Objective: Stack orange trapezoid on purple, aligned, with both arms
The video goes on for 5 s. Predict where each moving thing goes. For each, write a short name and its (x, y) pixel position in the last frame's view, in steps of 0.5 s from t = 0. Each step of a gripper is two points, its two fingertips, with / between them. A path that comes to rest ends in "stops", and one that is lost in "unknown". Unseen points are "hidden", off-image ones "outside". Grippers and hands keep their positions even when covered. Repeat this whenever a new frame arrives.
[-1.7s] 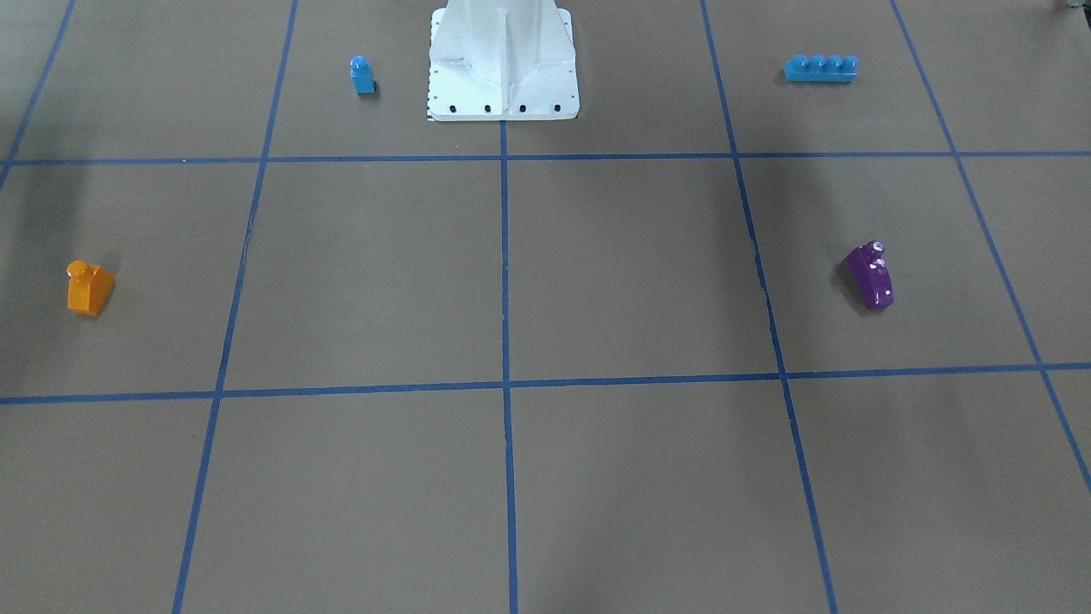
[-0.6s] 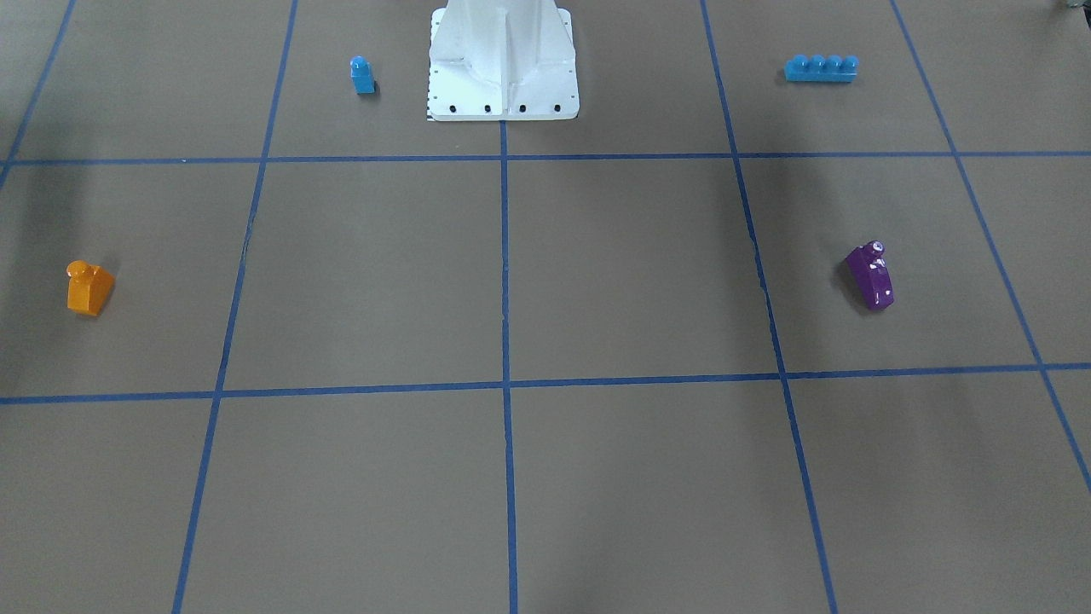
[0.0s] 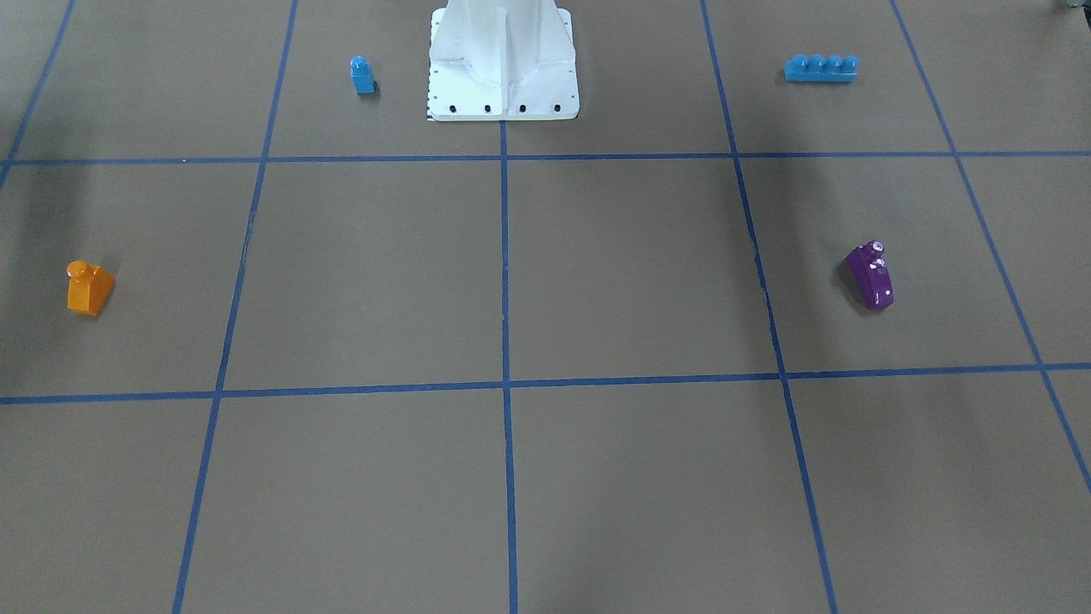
purple trapezoid block: (871, 276) (871, 276) (871, 276) (871, 276) (871, 276) (871, 276) (864, 277) (852, 281) (837, 286) (724, 288) (636, 287)
robot's left gripper: outside outside outside (1051, 247)/(994, 244) (933, 259)/(880, 263) (901, 261)/(848, 266) (869, 259)/(823, 264) (855, 261)/(830, 264) (838, 260)/(819, 261) (738, 263)/(717, 261) (590, 251)/(568, 248)

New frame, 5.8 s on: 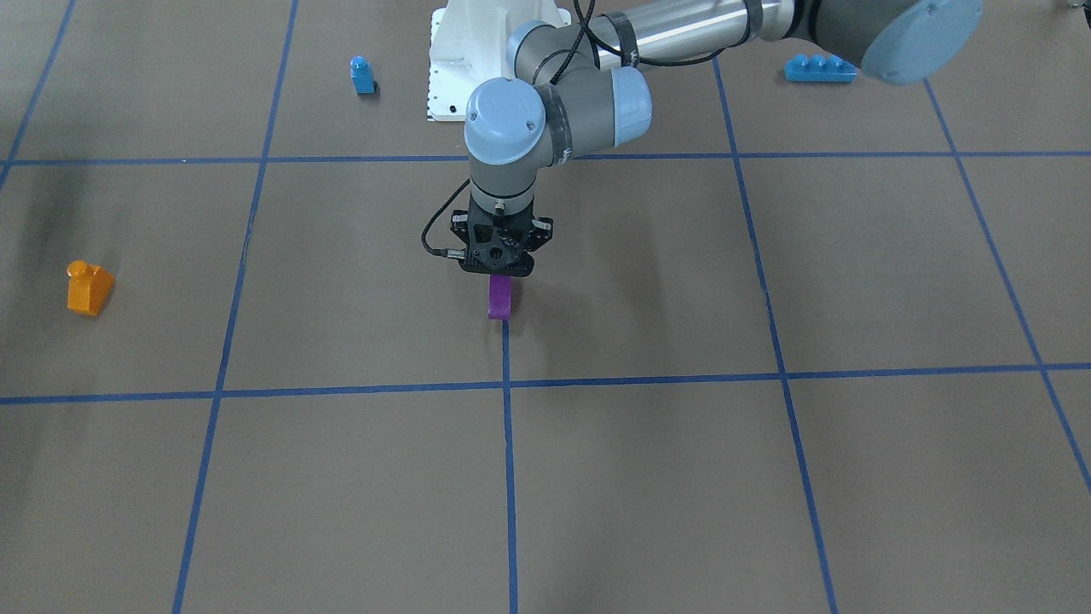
orange trapezoid block: (89, 288) (89, 288) (89, 288) (89, 288) (89, 288) (91, 288) (94, 287) (134, 285) (298, 266) (442, 250) (467, 253)
robot's left gripper: (512, 256)/(491, 254) (515, 258)/(494, 256) (526, 263)/(487, 259) (538, 270)/(477, 267) (540, 272)/(479, 270) (541, 273)/(480, 271) (542, 273)/(481, 272) (556, 277)/(492, 276) (646, 290)/(581, 286) (745, 296)/(680, 291) (761, 292)/(697, 286)
robot's right gripper: outside (5, 277)/outside (42, 280)/outside (82, 284)/(22, 292) (103, 282)/(43, 286) (109, 290)/(60, 293) (104, 291)/(81, 293) (146, 289)/(123, 292) (301, 279)/(277, 282) (464, 247)/(441, 250) (512, 250)/(488, 251)

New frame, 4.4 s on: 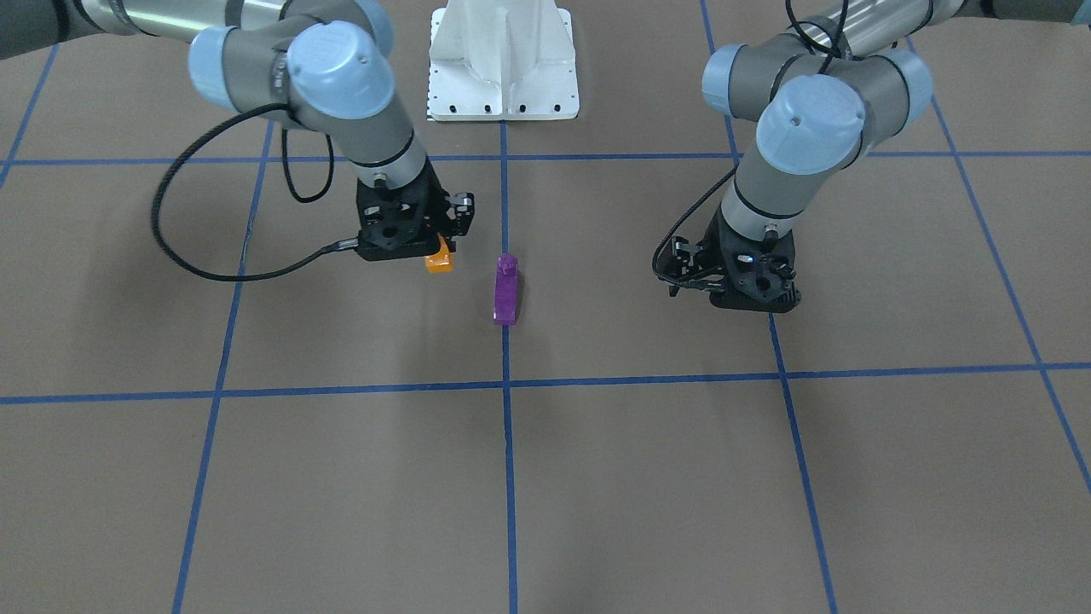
orange trapezoid block: (438, 249) (463, 252) (489, 256) (502, 258) stops
robot's left gripper: (737, 297)/(672, 291) (761, 292)/(697, 286) stops
robot's right gripper: (448, 251)/(425, 253) (509, 247)/(486, 249) (515, 262)/(492, 263) stops

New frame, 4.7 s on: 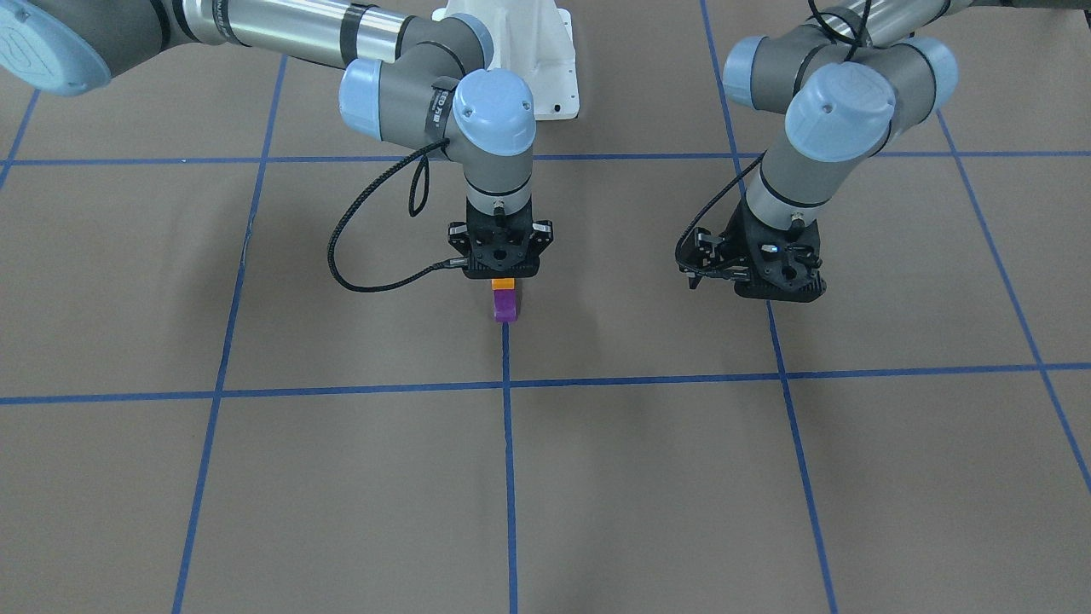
robot's left gripper: (758, 289)/(694, 283) (757, 288)/(693, 282) (756, 285)/(691, 280) (755, 285)/(690, 280) (767, 284)/(701, 277) (887, 278)/(819, 265) (1053, 257)/(981, 241) outside/(1061, 231) outside/(1081, 229) outside/(1087, 230) outside/(1089, 229)
robot's right gripper: (514, 270)/(492, 270) (515, 269)/(493, 270) (520, 267)/(498, 268) (539, 263)/(479, 267) (488, 275)/(423, 277) (292, 304)/(222, 309) (38, 305)/outside outside outside stops

